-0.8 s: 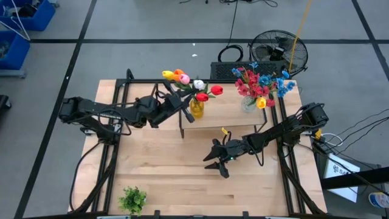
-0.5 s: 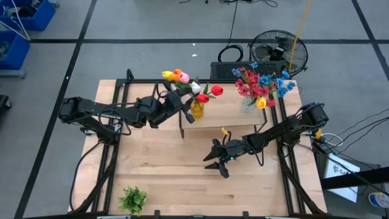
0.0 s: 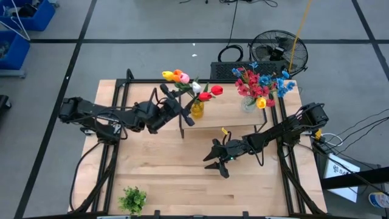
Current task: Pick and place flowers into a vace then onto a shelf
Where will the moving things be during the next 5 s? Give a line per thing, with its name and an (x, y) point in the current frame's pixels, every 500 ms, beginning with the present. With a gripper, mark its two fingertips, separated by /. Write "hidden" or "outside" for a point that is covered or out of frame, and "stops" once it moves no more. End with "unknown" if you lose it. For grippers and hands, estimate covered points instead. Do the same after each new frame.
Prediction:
robot's left gripper: (193, 87)/(199, 95) (191, 98)/(196, 106) (157, 112)/(163, 122) (130, 111)/(131, 121) (130, 113)/(132, 121) (135, 124)/(135, 131) (137, 155)/(132, 164) (148, 152)/(143, 159) (146, 143)/(142, 150) (150, 137)/(147, 145) (150, 138)/(148, 145)
robot's right gripper: (204, 167)/(203, 161) (204, 167)/(203, 161) (213, 159)/(211, 152) (245, 144)/(241, 137) (255, 149)/(250, 142) (258, 151)/(253, 145) (255, 147)/(251, 141) (255, 148)/(251, 141) (259, 158)/(253, 152) (262, 163)/(255, 157) (262, 163)/(255, 157)

